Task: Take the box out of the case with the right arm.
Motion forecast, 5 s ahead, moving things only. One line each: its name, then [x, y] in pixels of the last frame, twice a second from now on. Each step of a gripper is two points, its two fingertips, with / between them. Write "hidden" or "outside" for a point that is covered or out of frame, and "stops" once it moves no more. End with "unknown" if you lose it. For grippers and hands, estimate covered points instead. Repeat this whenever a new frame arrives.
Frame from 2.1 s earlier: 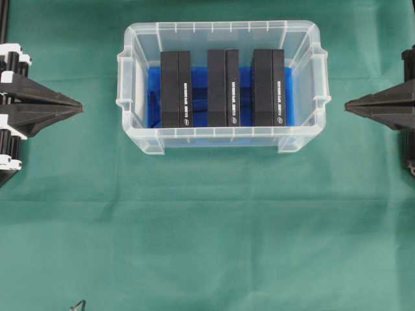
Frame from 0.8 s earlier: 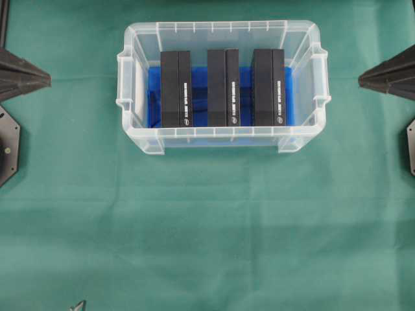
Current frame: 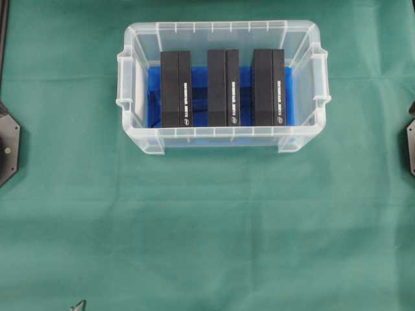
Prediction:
robot's right gripper: outside [410, 117]/[411, 116] [407, 112]/[409, 112] [401, 74]/[403, 74] [397, 68]/[399, 67] [375, 66]/outside [376, 64]/outside [320, 64]/[371, 63] [230, 68]/[280, 65] [198, 64]/[248, 62] [199, 64]/[249, 62]

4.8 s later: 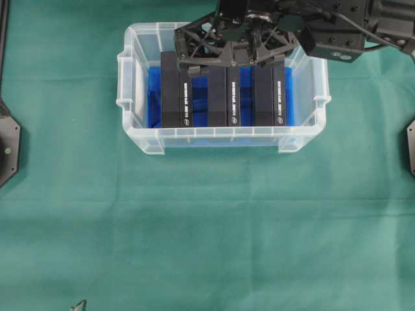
black camera box: [224, 91] [224, 91] [224, 91] [224, 91] [224, 91] [224, 91] [224, 91] [224, 91] [225, 91] [223, 90] [225, 82]
robot's right gripper: [199, 64]/[249, 62] [199, 63]/[249, 61] [199, 63]/[249, 61] [199, 63]/[249, 61] [198, 65]/[248, 62] [200, 78]/[245, 75] [204, 85]/[247, 82] [201, 90]/[242, 87] [207, 92]/[237, 92] [206, 92]/[237, 93] [209, 81]/[242, 82]

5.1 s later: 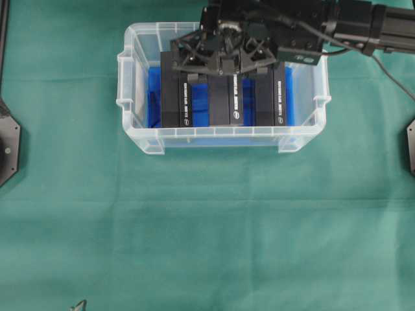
black camera box: [226, 80] [230, 58] [231, 55] [231, 55] [231, 55] [231, 56] [232, 68] [233, 83] [235, 127] [238, 192] [239, 197]
robot's right gripper: [207, 76]/[241, 76] [209, 51]/[248, 52] [209, 47]/[250, 48] [210, 47]/[251, 48] [210, 48]/[251, 48] [210, 47]/[251, 48] [210, 47]/[251, 48] [212, 57]/[253, 58] [211, 119]/[253, 120] [217, 179]/[261, 181] [219, 184]/[263, 186]

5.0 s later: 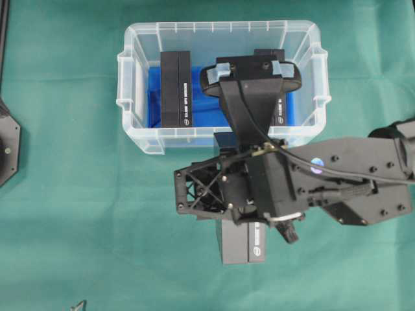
black camera box: [239, 198] [230, 210] [230, 219] [231, 223] [230, 214] stops
robot's right gripper: [219, 184]/[263, 186] [211, 199]/[250, 199] [215, 213]/[247, 215] [215, 215]/[248, 217] [209, 215]/[255, 217] [207, 214]/[254, 217] [213, 197]/[264, 200] [232, 197]/[284, 200] [316, 192]/[369, 196] [364, 183]/[414, 186] [352, 132]/[402, 133]

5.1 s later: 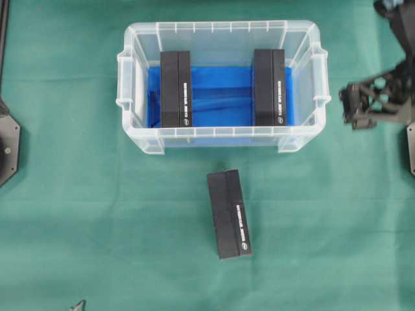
robot's right gripper: [352, 114]/[402, 114] [358, 78]/[407, 79] [358, 79]/[407, 79] [357, 79]/[407, 79] [294, 75]/[342, 75] [208, 79]/[255, 78] [154, 82]/[201, 80] [144, 87]/[191, 84] [145, 87]/[193, 83] [144, 84]/[193, 80] [145, 84]/[194, 80]

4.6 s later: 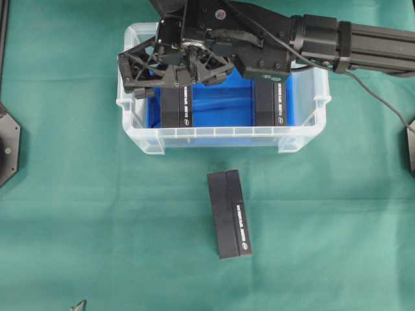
robot's right gripper: [144, 84]/[194, 80] [145, 83]/[194, 79] [145, 83]/[194, 80] [145, 83]/[194, 80] [145, 83]/[194, 79] [145, 83]/[194, 79] [152, 81]/[198, 76] [154, 85]/[197, 81] [152, 89]/[195, 86] [163, 94]/[196, 93] [163, 93]/[196, 93]

